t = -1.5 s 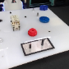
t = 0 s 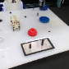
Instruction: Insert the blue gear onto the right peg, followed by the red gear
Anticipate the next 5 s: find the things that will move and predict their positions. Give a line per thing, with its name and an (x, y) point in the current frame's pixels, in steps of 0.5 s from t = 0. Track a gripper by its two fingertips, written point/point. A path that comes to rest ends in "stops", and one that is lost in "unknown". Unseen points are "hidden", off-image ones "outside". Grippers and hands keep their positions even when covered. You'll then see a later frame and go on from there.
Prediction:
blue gear: (44, 20) (44, 20) (44, 20) (45, 20) (45, 20) (46, 19) (48, 16) (50, 15) (50, 15) (50, 19) (48, 27)
gripper: (43, 6)/(59, 5) (43, 11)/(57, 9) (39, 17)/(53, 15) (39, 20)/(51, 18) (39, 20)/(52, 18) (42, 19)/(50, 18) (44, 16)/(53, 14) (44, 15)/(55, 13) (44, 15)/(56, 14) (42, 20)/(56, 18) (40, 27)/(54, 25)

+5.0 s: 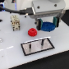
blue gear: (48, 27) (46, 32) (44, 37) (44, 39) (45, 37) (43, 39) (43, 39) (44, 37) (44, 39) (43, 41) (43, 42)
gripper: (40, 27)/(54, 25) (38, 35)/(52, 33) (37, 39)/(50, 37) (36, 40)/(49, 38) (37, 39)/(51, 36) (36, 40)/(49, 38) (36, 40)/(49, 38) (36, 38)/(50, 36) (36, 40)/(49, 38) (36, 42)/(49, 40) (36, 44)/(49, 42)

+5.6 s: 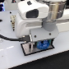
gripper: (36, 45)/(48, 43) (35, 45)/(51, 42) (34, 37)/(53, 34) (32, 30)/(50, 27) (29, 28)/(46, 25) (27, 28)/(43, 26) (25, 29)/(42, 27) (25, 30)/(42, 27) (25, 31)/(42, 29) (24, 33)/(41, 31) (25, 33)/(41, 31)

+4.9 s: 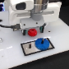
red gear: (33, 32) (33, 32) (36, 30) (39, 28) (41, 28) (43, 33) (43, 37) (42, 38) (43, 37) (43, 37) (43, 38)
gripper: (24, 33)/(41, 31) (29, 33)/(37, 32) (31, 29)/(39, 28) (33, 28)/(42, 27) (35, 29)/(45, 28) (37, 35)/(47, 33) (36, 38)/(46, 36) (36, 39)/(45, 37) (37, 38)/(47, 36) (37, 39)/(46, 37) (37, 39)/(47, 37)

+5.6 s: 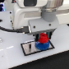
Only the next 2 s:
red gear: (43, 38) (43, 38) (44, 37) (44, 39) (43, 41)
gripper: (37, 39)/(47, 38) (37, 39)/(47, 38) (38, 38)/(47, 36) (38, 40)/(47, 38) (37, 42)/(46, 41)

